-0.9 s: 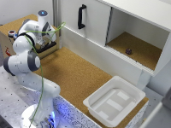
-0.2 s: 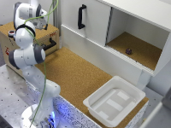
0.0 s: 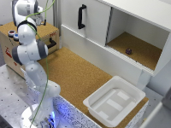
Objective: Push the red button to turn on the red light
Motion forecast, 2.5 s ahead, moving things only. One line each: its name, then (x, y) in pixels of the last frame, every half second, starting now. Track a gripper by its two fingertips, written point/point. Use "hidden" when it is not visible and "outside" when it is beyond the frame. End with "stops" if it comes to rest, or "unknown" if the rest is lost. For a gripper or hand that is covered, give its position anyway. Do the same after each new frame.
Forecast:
gripper: (38, 24)/(27, 22) (27, 20)/(17, 21) (19, 19)/(9, 21) (14, 20)/(8, 22) (11, 22)/(11, 22) (11, 23)/(11, 23)

